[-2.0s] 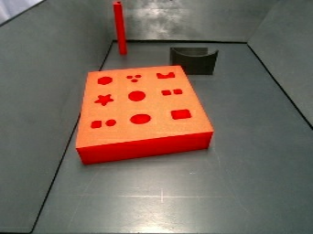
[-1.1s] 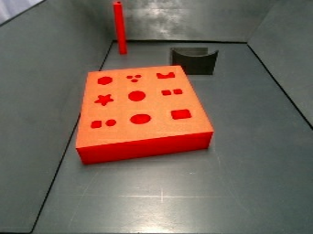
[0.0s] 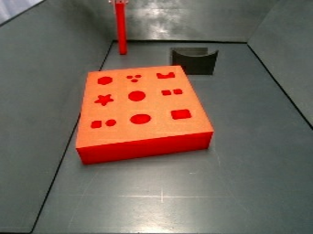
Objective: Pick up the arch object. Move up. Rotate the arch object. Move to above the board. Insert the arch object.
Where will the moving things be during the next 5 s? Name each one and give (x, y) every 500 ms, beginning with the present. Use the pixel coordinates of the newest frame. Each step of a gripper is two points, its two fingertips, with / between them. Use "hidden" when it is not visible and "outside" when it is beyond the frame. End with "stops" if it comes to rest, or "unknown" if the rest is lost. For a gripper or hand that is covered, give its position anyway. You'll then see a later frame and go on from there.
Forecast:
red arch peg: (121, 28) (122, 27) (120, 24) (121, 11) (133, 9) (137, 12) (137, 19) (137, 36) (138, 42) stops
gripper: (127, 14)/(114, 14) (126, 13)/(114, 13) (125, 8)/(112, 8) outside outside outside outside (144, 23)/(130, 22) (145, 29)/(131, 29) (145, 29)/(131, 29) (155, 26)/(123, 26)

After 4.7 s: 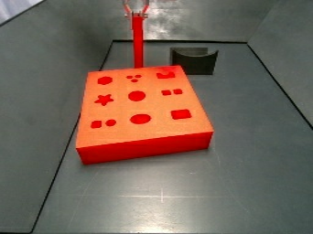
red arch peg: (138, 42) (137, 42) (137, 42) (137, 42) (137, 42) (137, 42) (137, 42) (137, 42) (137, 42) (136, 33) (133, 10)
gripper: (145, 29)/(131, 29) (155, 16)/(122, 16) (153, 3)/(120, 2) (151, 4)/(122, 0) (148, 6)/outside (142, 7)/outside (137, 7)/outside (135, 20)/(137, 10) (137, 36)/(138, 30) (136, 21)/(136, 16) outside

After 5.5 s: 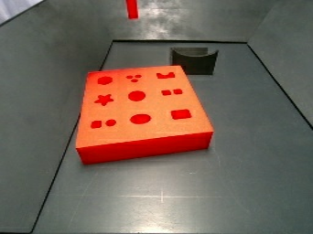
red arch peg: (132, 2) hidden hidden hidden hidden (155, 2) (155, 7) (155, 11) (155, 16) (157, 33) (164, 36)
gripper: outside outside outside outside outside outside outside outside outside (169, 21)/(150, 22) (176, 24)/(158, 25)

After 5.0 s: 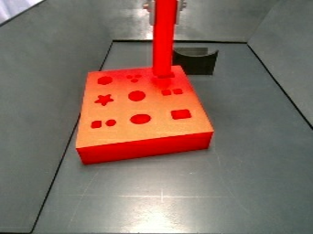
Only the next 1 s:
red arch peg: (164, 36) (168, 41) (167, 41)

